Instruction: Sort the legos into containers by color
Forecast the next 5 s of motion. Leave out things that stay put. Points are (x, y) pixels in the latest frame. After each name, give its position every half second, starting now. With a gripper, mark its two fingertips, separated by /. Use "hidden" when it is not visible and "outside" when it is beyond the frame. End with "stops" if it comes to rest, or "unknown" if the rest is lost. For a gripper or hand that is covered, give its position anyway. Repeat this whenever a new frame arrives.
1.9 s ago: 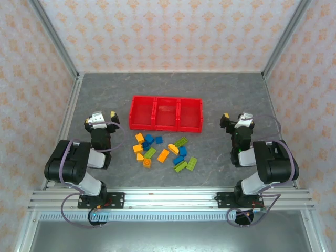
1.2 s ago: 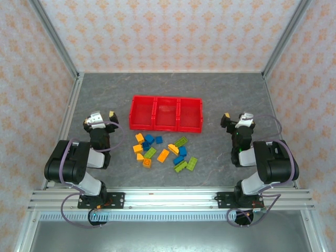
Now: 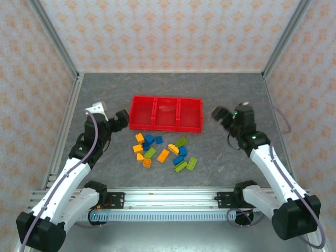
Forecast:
green flat lego brick: (192, 163) (192, 163) (192, 163) (192, 163) (192, 164) (194, 158) (191, 118) hidden (189, 119) stops
robot's left gripper: (106, 117)/(123, 111) (119, 130)/(135, 127) (122, 130)/(137, 128) (122, 130)/(137, 128) (122, 130)/(138, 128) (122, 131)/(138, 129) (123, 131)/(138, 129) (122, 130)/(137, 128) (121, 130)/(136, 128) (118, 129)/(134, 127) (112, 128)/(129, 126)
robot's right gripper: (216, 111)/(229, 122) (193, 153)/(208, 162) (189, 154)/(202, 160) (189, 155)/(197, 159) (192, 157)/(198, 160) (195, 151)/(199, 152) (192, 103)/(197, 104) (187, 107)/(195, 107) (180, 112)/(199, 112) (175, 161)/(193, 155) (170, 172)/(187, 165)

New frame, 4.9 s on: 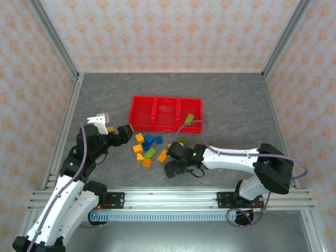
robot's left gripper: (113, 128)/(130, 126) (113, 129)/(130, 127) (120, 132)/(135, 134) (122, 133)/(138, 135) (124, 132)/(140, 133) stops
robot's right gripper: (170, 171)/(187, 164) (173, 171)/(188, 165) (177, 169)/(186, 165) (172, 151)/(182, 149) (180, 106)/(191, 108) (183, 106)/(192, 107) (179, 105)/(195, 108) (178, 114)/(195, 115) (183, 141)/(197, 147) (174, 135)/(186, 144) (177, 137)/(188, 144)

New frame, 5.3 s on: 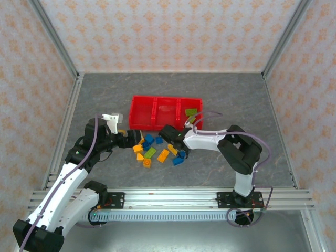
orange curved lego brick: (173, 149) (173, 149) (173, 149) (173, 149) (173, 149) (173, 149) (173, 149) (173, 149) (173, 149) (173, 149) (172, 138)
robot's right gripper: (181, 140)/(188, 144) (188, 136)/(193, 139) (183, 116)/(189, 118) (186, 105)/(192, 106) (181, 110)/(191, 111) (177, 110)/(193, 111) (170, 135)/(184, 130) (170, 147)/(180, 141) (169, 146)/(176, 142) (170, 148)/(176, 145) (169, 135)/(172, 133)

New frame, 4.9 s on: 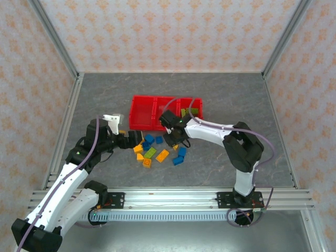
orange curved lego brick: (174, 145) (166, 109) (168, 116) (172, 117) (172, 117) (172, 117) (172, 117) hidden hidden (172, 117) (172, 117)
blue square lego brick: (182, 152) (182, 152) (182, 152) (182, 152) (182, 152) (182, 152) hidden hidden hidden (139, 120) (139, 120)
robot's right gripper: (171, 142)/(174, 140) (164, 104)/(167, 103) (159, 106)/(171, 106) (163, 106)/(182, 108) (176, 137)/(192, 141) (176, 147)/(191, 153) (183, 151)/(190, 153) (163, 120)/(168, 121) (145, 98)/(150, 98) (133, 101)/(150, 102) (154, 114)/(175, 114)

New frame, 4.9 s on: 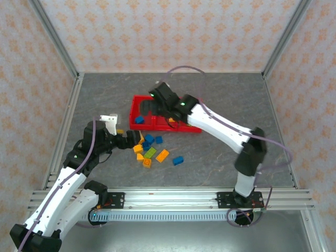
blue rectangular lego brick: (178, 160) (178, 160) (178, 160) hidden hidden hidden hidden hidden (149, 108) stops
robot's right gripper: (144, 108)/(164, 107) (170, 151)/(188, 147) (171, 162)/(188, 156) (173, 164)/(184, 159) (173, 159)/(180, 156) (145, 111)/(153, 109) (136, 112)/(146, 108) (136, 111)/(150, 107) (148, 121)/(162, 118) (154, 141)/(164, 138) (158, 143)/(166, 141)

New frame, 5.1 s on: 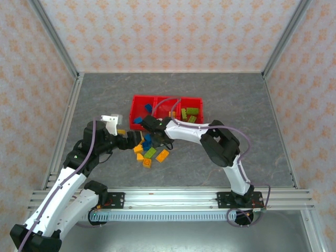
robot's right gripper: (158, 143)/(166, 140) (158, 142)/(164, 140) (156, 131)/(160, 130) (141, 115)/(146, 114) (135, 110)/(151, 106) (143, 128)/(159, 126) (141, 141)/(155, 139) (142, 145)/(152, 143) (146, 144)/(151, 143) (142, 132)/(147, 131) (136, 105)/(141, 104)

